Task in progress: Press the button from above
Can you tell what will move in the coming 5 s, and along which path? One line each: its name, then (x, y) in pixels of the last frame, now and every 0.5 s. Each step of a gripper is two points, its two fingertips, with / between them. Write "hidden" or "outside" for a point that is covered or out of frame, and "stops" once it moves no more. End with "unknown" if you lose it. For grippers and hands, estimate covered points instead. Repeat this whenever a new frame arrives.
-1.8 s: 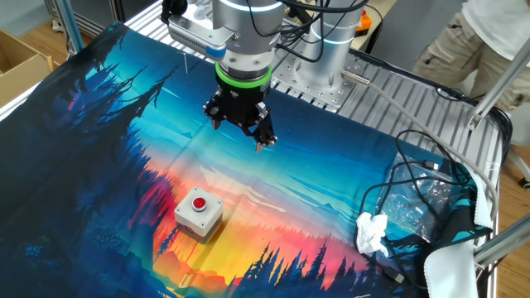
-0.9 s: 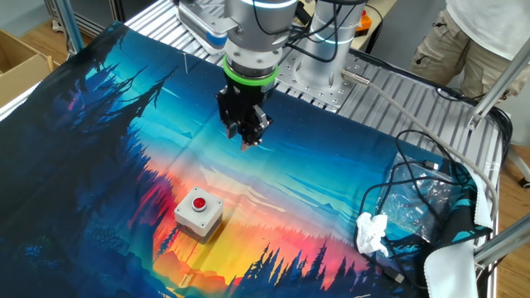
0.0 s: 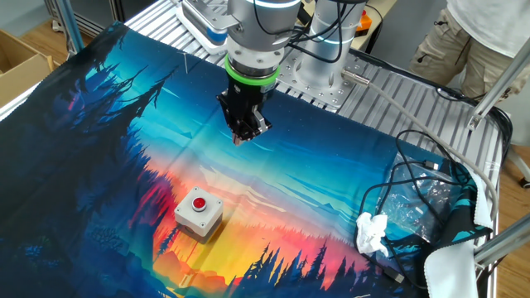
gripper: (238, 141)/(238, 141) (238, 141)/(238, 141) (238, 141)/(238, 141) (238, 141)/(238, 141) (238, 141)/(238, 141) (238, 141)/(238, 141) (238, 141)/(238, 141) (238, 141)/(238, 141) (238, 142)/(238, 142) (236, 143)/(236, 143) (227, 149)/(227, 149)

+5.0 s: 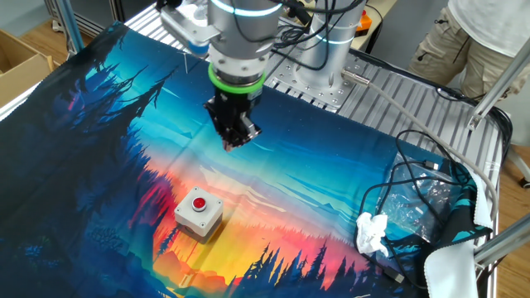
gripper: (227, 149)/(227, 149) (218, 156)/(218, 156) (210, 164)/(210, 164) (205, 172)/(205, 172) (206, 181)/(206, 181) (203, 186)/(203, 186) (200, 190)/(200, 190) (201, 193)/(201, 193) (201, 197)/(201, 197) (201, 200)/(201, 200) (195, 200)/(195, 200)

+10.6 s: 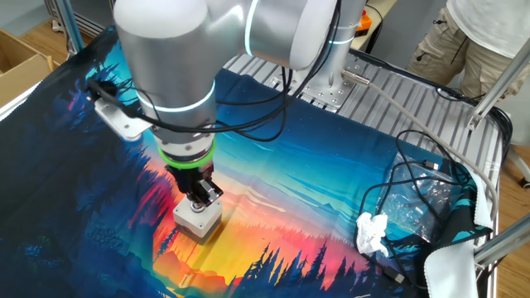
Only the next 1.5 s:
gripper: (198, 203)/(198, 203) (194, 193)/(194, 193) (193, 178)/(193, 178) (190, 171)/(190, 171)

